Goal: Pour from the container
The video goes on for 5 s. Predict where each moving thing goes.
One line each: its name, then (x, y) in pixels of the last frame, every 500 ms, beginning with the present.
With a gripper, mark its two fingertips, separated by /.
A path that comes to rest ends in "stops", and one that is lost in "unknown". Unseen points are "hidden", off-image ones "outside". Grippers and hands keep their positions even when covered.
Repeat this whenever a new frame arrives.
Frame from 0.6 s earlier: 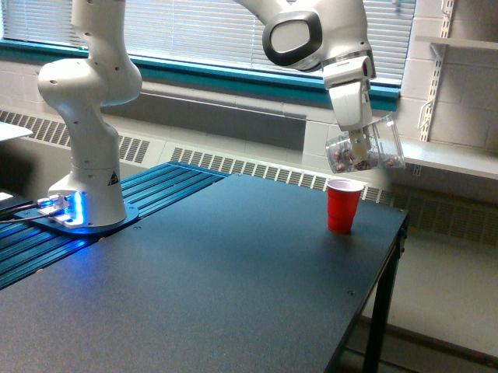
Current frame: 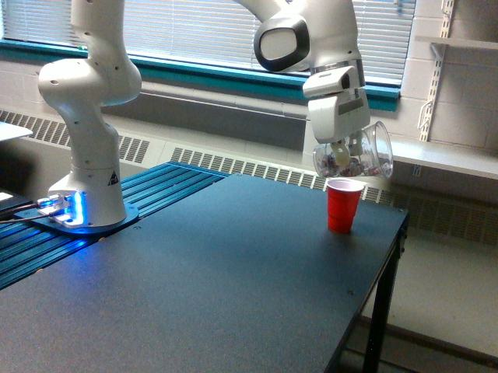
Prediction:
clear plastic cup: (354, 154) (347, 146) (341, 137) (334, 129) (336, 127) (338, 125) (340, 123) (338, 126) (338, 127) (342, 124) (345, 122)
small wrapped candies: (347, 166) (341, 157) (335, 148) (328, 139) (331, 136) (333, 133) (335, 131) (334, 133) (334, 134) (337, 131) (341, 128)
gripper: (348, 161)/(350, 160) (353, 148)/(354, 147) (340, 140)/(341, 139) (332, 134)/(332, 132) (332, 123)/(332, 122) (330, 122)/(331, 120) (331, 124)/(332, 122) (327, 127)/(329, 125) (328, 128)/(330, 126) (333, 123)/(334, 122) (337, 119)/(339, 117)

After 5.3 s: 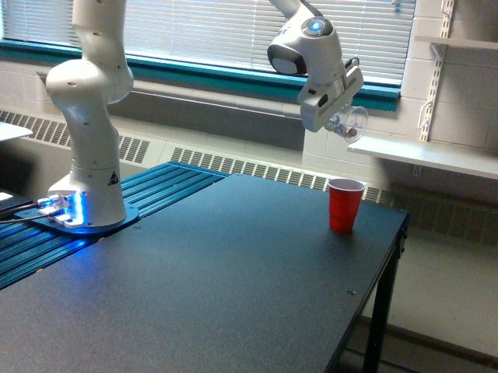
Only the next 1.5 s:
clear plastic cup: (346, 122) (331, 136) (328, 136) (331, 133)
small wrapped candies: (343, 129) (331, 147) (335, 160) hidden
gripper: (337, 121)/(339, 119) (321, 135)/(323, 133) (319, 135)/(321, 133) (322, 131)/(324, 129)

